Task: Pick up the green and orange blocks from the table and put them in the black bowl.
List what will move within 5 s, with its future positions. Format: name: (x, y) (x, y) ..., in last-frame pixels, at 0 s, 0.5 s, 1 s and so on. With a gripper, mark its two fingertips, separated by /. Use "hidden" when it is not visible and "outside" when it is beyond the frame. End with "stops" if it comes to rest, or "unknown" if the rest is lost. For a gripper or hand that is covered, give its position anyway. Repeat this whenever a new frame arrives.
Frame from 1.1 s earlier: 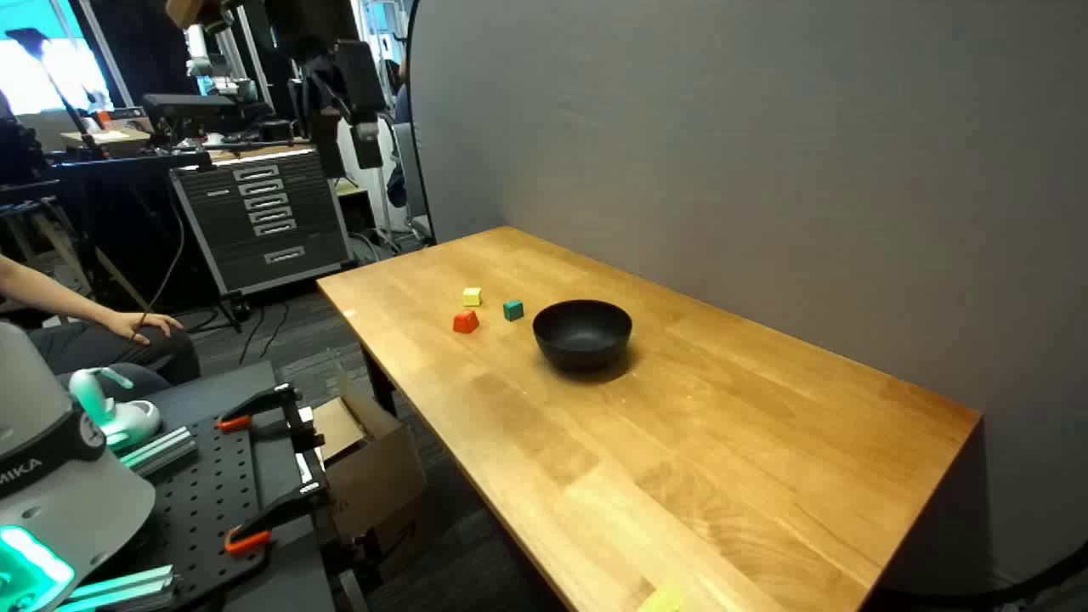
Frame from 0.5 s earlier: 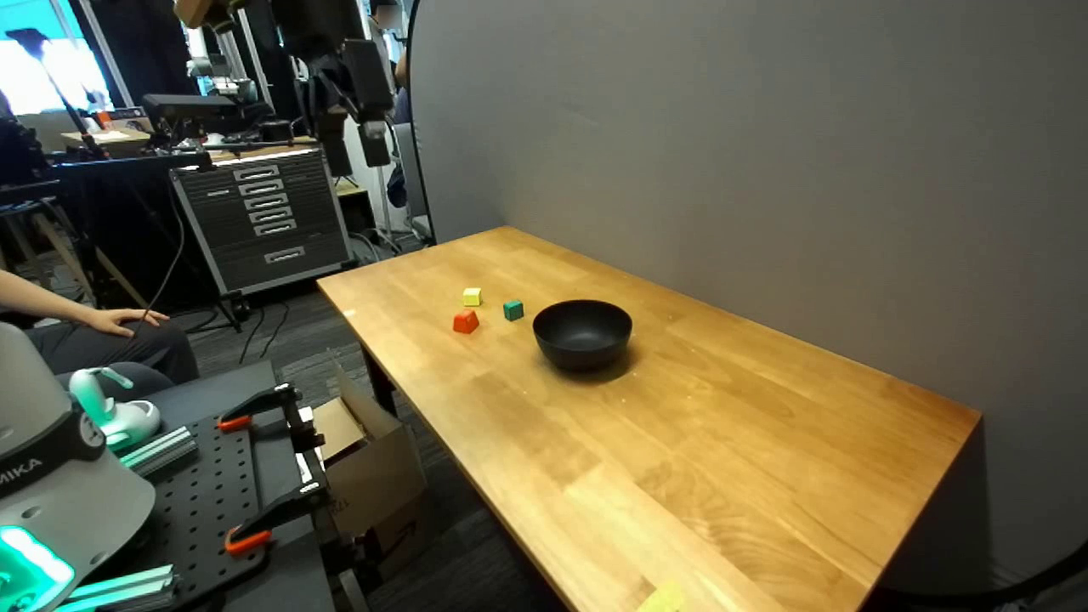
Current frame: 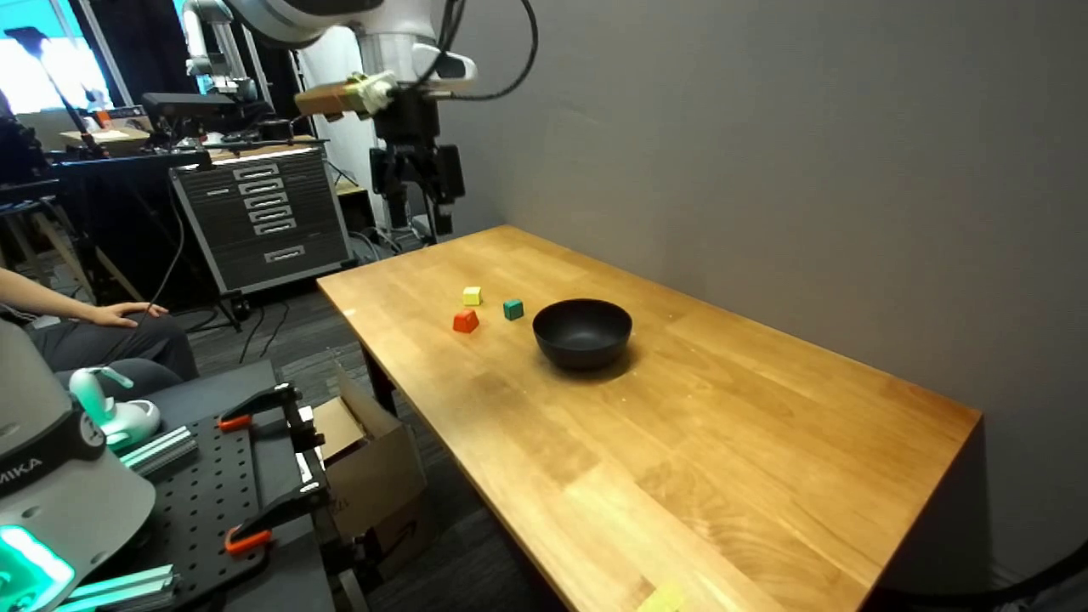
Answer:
orange block: (466, 321) (466, 321) (466, 321) (466, 321) (466, 321) (467, 321) (472, 320) (488, 309) (533, 289) (558, 327) (570, 331)
gripper: (445, 234)/(403, 229) (454, 285)/(412, 270) (461, 306)/(422, 294) (466, 307)/(427, 298) (476, 308)/(437, 304) (490, 316)/(452, 315) (479, 327)/(461, 327) (493, 317)/(476, 318) (542, 272)/(524, 278) (560, 284)/(529, 295) (550, 275)/(511, 275)

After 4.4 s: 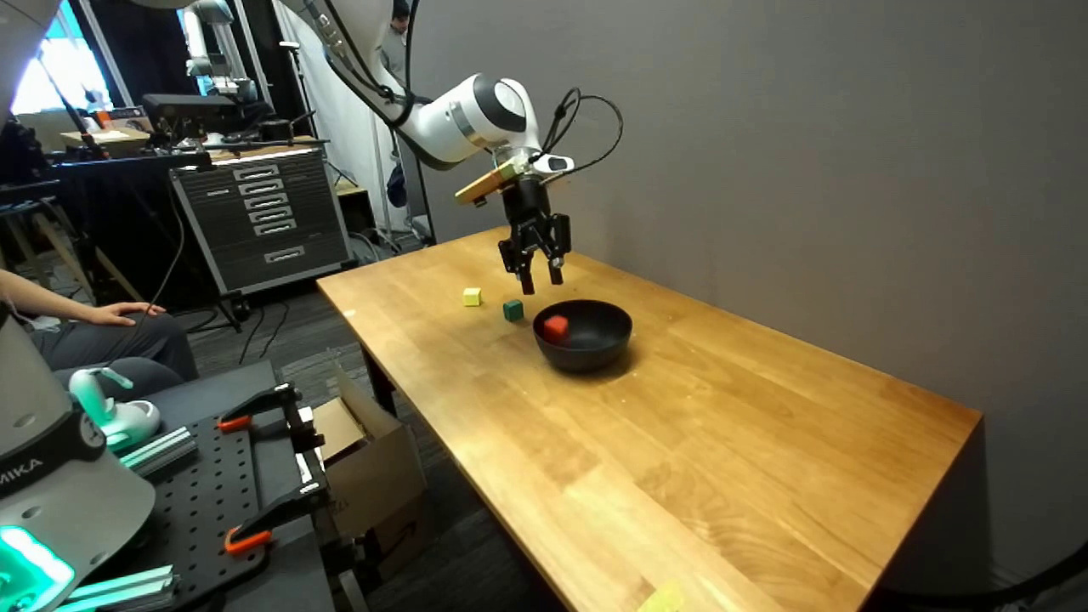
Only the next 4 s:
orange block: (556, 326) (568, 330) (580, 333) (592, 337) stops
green block: (513, 309) (513, 309) (513, 309) (513, 309) (513, 309) (513, 308) (525, 298) (553, 289) (569, 318)
gripper: (558, 283)/(532, 293) (552, 275)/(514, 278) (544, 294)/(506, 288) (532, 317)/(495, 305) (524, 315)/(504, 308) (518, 313)/(506, 310) (536, 303)/(524, 302) (567, 285)/(554, 285) (587, 292)/(555, 290)

